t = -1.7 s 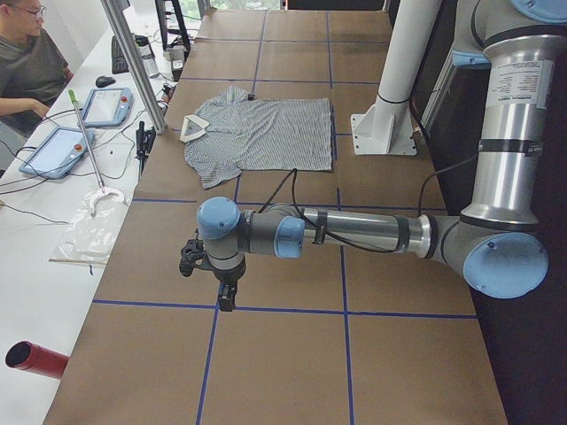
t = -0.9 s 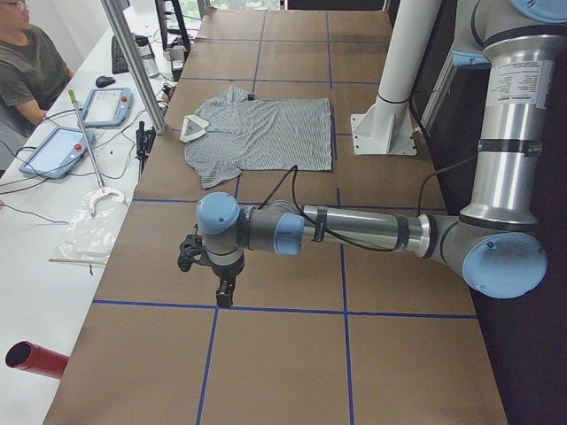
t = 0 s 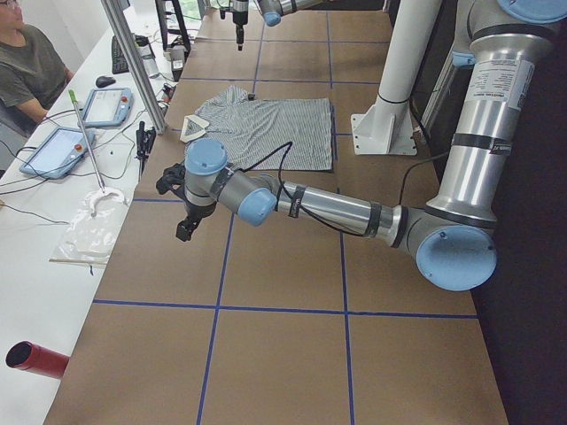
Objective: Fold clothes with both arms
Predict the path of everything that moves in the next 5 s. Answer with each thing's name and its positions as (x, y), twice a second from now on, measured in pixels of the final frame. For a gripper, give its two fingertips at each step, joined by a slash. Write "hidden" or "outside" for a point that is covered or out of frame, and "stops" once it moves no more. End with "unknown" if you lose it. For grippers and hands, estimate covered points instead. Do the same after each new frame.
robot's right gripper: (240, 56)/(239, 49) (233, 82)/(232, 74) (237, 90)/(236, 81) (238, 92)/(237, 84) (236, 90)/(235, 89) (234, 90)/(234, 90) (233, 91)/(232, 86) (235, 93)/(234, 85) (235, 93)/(234, 88) (233, 91)/(233, 90) (229, 89)/(229, 89)

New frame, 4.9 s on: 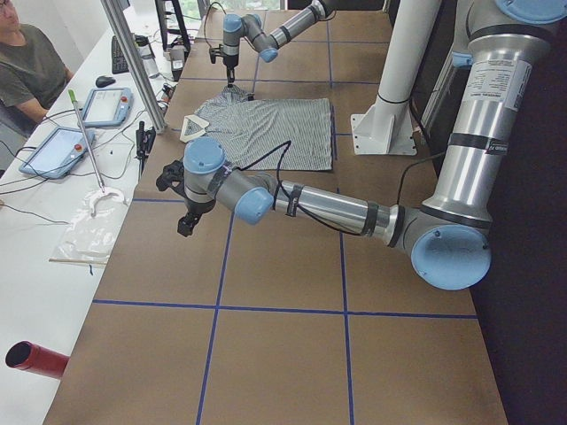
robot's right gripper: (231, 90)/(230, 89) (229, 95)/(229, 95) (224, 109)/(224, 108) (218, 111)/(219, 102) (223, 98)/(223, 88) (234, 99)/(235, 90) (236, 104)/(237, 98) (234, 107)/(235, 102) (235, 105)/(235, 105) (236, 105)/(236, 105) (248, 110)/(248, 110)

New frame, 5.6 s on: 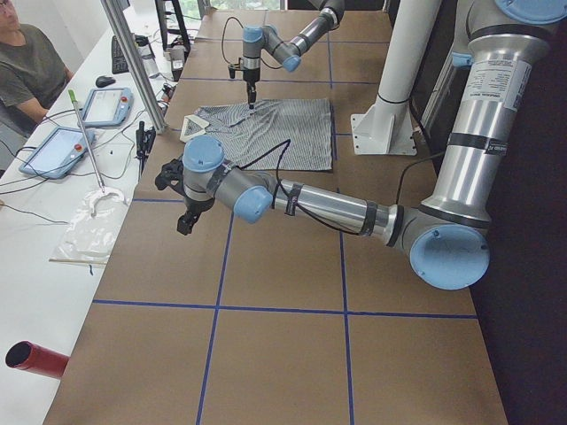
robot's left gripper: (188, 231)/(206, 207) (189, 206)/(200, 182) (190, 192)/(196, 172) (203, 186)/(207, 168) (205, 190)/(209, 174) (204, 192)/(208, 177) (204, 191)/(207, 182) (205, 186)/(206, 184) (209, 158)/(210, 157) (208, 143)/(208, 142) (209, 138)/(209, 134)
robot's right gripper: (253, 111)/(251, 105) (246, 96)/(246, 87) (248, 68)/(248, 57) (255, 55)/(253, 45) (254, 56)/(253, 46) (255, 58)/(254, 48) (255, 63)/(255, 53) (256, 65)/(255, 55) (256, 67)/(256, 57) stops

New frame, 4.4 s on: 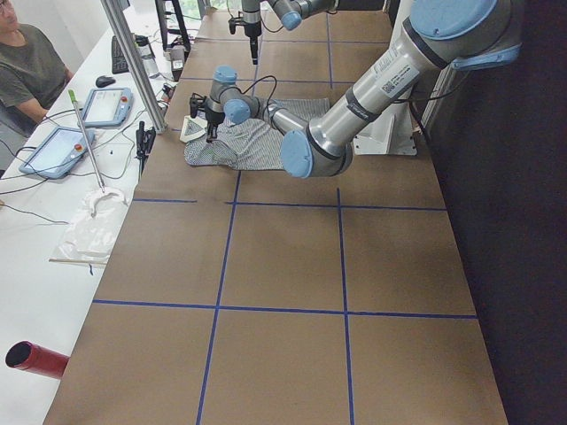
robot's left gripper: (208, 143)/(208, 142) (208, 138)/(208, 136) (216, 140)/(216, 126) (236, 146)/(239, 128) (246, 147)/(249, 129) (246, 148)/(250, 130) (247, 148)/(250, 131) (247, 147)/(251, 129) (247, 145)/(251, 127) (249, 146)/(252, 128) (290, 158)/(286, 140)
robot's right gripper: (256, 67)/(256, 57) (258, 69)/(258, 59) (260, 73)/(261, 63) (282, 85)/(284, 75) (315, 98)/(318, 88) (324, 107)/(326, 96) (323, 108)/(326, 96) (324, 107)/(326, 99) (325, 105)/(326, 102) (324, 102)/(324, 102) (319, 97)/(319, 97)

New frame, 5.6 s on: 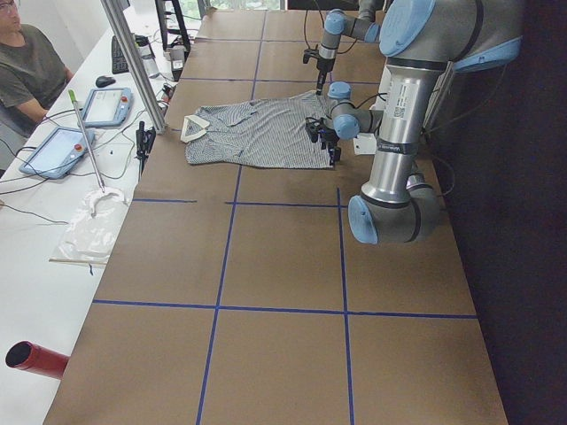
striped polo shirt: (260, 132) (260, 132) (260, 132) (260, 132) (262, 131) (267, 129) (272, 127) (272, 127) (263, 130) (254, 132) (249, 134)
robot's left gripper: (331, 165)/(323, 150) (333, 170)/(326, 157) (332, 171)/(326, 160) (332, 172)/(327, 163) (329, 164)/(329, 164) (330, 152)/(330, 152) (344, 138)/(344, 137) (347, 130)/(347, 129) (307, 131)/(307, 130) (266, 147)/(266, 147) (235, 155)/(235, 155)
robot's right gripper: (319, 96)/(319, 96) (319, 96)/(319, 96) (318, 96)/(318, 96) (318, 96)/(318, 96) (318, 96)/(318, 95) (320, 92)/(320, 92) (331, 81)/(331, 81) (330, 78)/(330, 78) (290, 77)/(290, 77) (251, 84)/(251, 83) (232, 93)/(232, 93)

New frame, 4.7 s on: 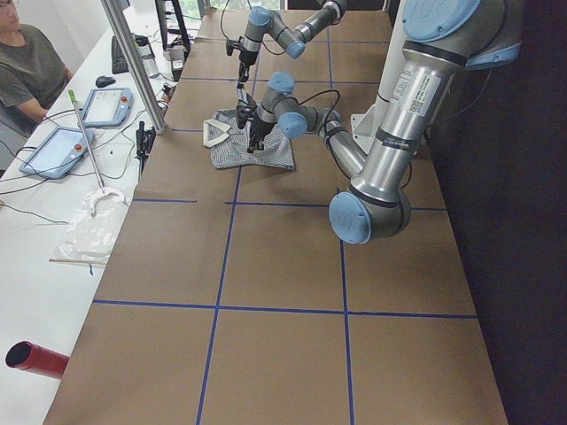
robot's left gripper: (250, 153)/(250, 152) (229, 161)/(229, 161) (225, 169)/(225, 168) (224, 166)/(224, 166) (224, 165)/(224, 164) (226, 168)/(223, 156) (227, 167)/(224, 150) (227, 162)/(224, 143) stops
robot's right gripper: (240, 90)/(240, 90) (227, 94)/(227, 94) (222, 96)/(222, 96) (219, 97)/(219, 96) (219, 98)/(219, 98) (221, 100)/(221, 97) (232, 101)/(232, 93) (252, 97)/(251, 91) (262, 105)/(263, 98) (265, 105)/(266, 98) (268, 106)/(268, 101)

